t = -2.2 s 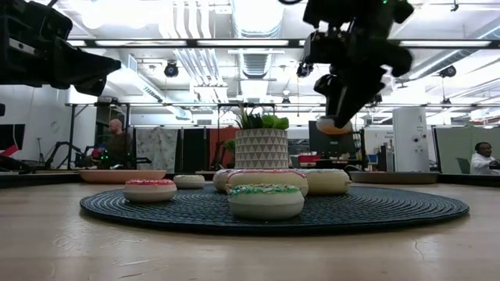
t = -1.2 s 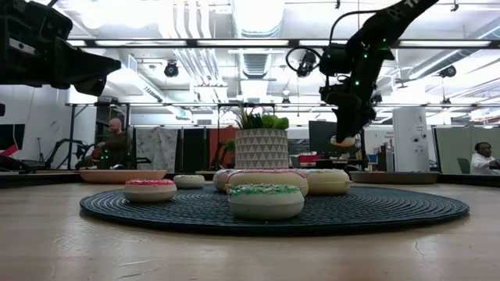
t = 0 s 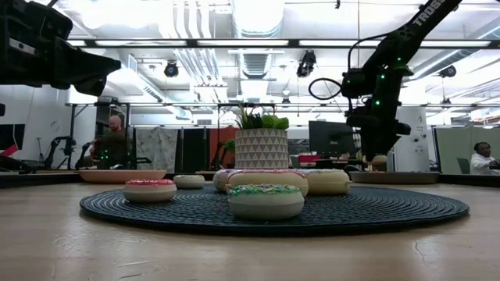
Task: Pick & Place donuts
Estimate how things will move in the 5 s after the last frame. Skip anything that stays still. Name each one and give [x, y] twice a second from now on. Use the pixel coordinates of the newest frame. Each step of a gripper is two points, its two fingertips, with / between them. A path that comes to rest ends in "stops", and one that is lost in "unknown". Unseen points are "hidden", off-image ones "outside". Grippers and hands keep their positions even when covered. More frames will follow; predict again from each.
small orange-frosted donut: [375, 159] [387, 160] [397, 161] [403, 163] [408, 165] [406, 162] [407, 153] [417, 145] [429, 147] [436, 152] [434, 160]
robot's right gripper: [369, 162]/[377, 163] [381, 163]/[390, 163] [388, 164]/[398, 165] [400, 168]/[410, 168] [401, 168]/[411, 169] [399, 165]/[408, 166] [399, 156]/[409, 157] [410, 148]/[421, 149] [424, 150]/[437, 150] [428, 158]/[442, 156] [426, 166]/[440, 164]

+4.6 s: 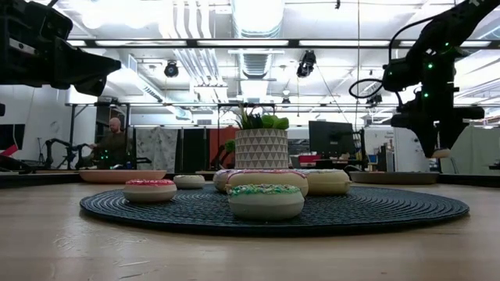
small orange-frosted donut: [437, 153] [434, 162] [430, 169] [426, 169] [424, 171] [422, 172] [422, 173] hidden hidden hidden hidden
robot's right gripper: [430, 158]/[443, 156] [424, 167]/[437, 165] [420, 174]/[433, 172] [416, 172]/[429, 170] [412, 174]/[426, 173] [412, 174]/[426, 173] [409, 175]/[428, 173] [402, 167]/[420, 167] [408, 155]/[421, 156] [395, 145]/[397, 145] [364, 127]/[364, 127]

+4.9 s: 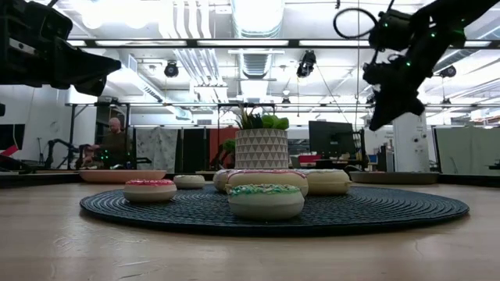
robot's right gripper: [370, 130]/[370, 130] [337, 114]/[337, 114] [307, 96]/[307, 96] [276, 91]/[276, 91] [267, 105]/[267, 105] [268, 112]/[268, 112] [270, 113]/[270, 113] [268, 107]/[268, 112] [262, 118]/[262, 123] [265, 141]/[264, 144] [266, 147]/[264, 150]

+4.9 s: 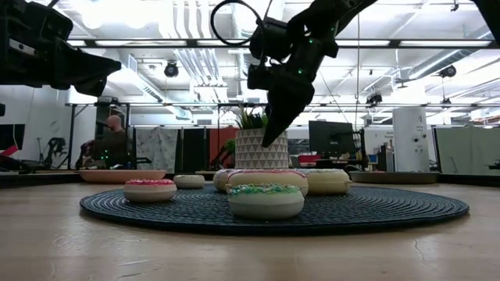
robot's right gripper: [265, 144]/[263, 147] [264, 166]/[262, 165] [266, 172]/[263, 170] [264, 172]/[262, 171] [265, 177]/[263, 176] [265, 181]/[263, 179] stops

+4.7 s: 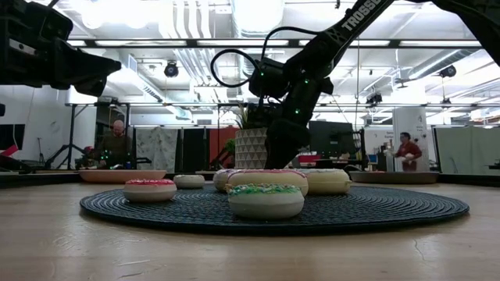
small orange-frosted donut: hidden hidden [273, 144] [300, 147] [327, 150] [354, 154] [368, 155] [383, 155] [387, 160] [390, 164] [392, 167]
robot's right gripper: [264, 182]/[263, 181] [263, 173]/[263, 173] [272, 144]/[272, 146] [286, 142]/[287, 145] [329, 150]/[331, 153] [350, 154]/[355, 156] [360, 155]/[367, 155] [377, 159]/[386, 158] [383, 165]/[392, 163] [385, 168]/[394, 166] [387, 172]/[397, 170]

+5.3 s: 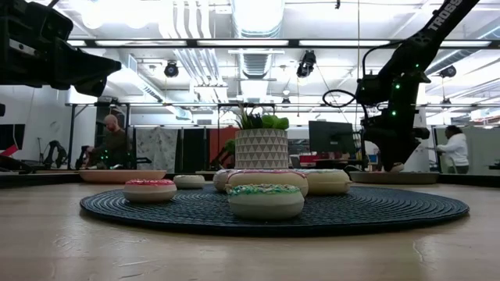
small orange-frosted donut: [392, 168] [392, 169] [402, 169] [399, 169] [398, 162] [405, 151] [411, 143] [419, 136] [427, 137] [430, 142] [430, 147]
robot's right gripper: [388, 172]/[397, 170] [387, 172]/[395, 171] [396, 172]/[404, 171] [392, 173]/[401, 172] [385, 167]/[396, 167] [393, 148]/[405, 150] [400, 141]/[413, 143] [409, 136]/[424, 139] [420, 138]/[436, 140] [421, 145]/[438, 146] [421, 146]/[438, 148]

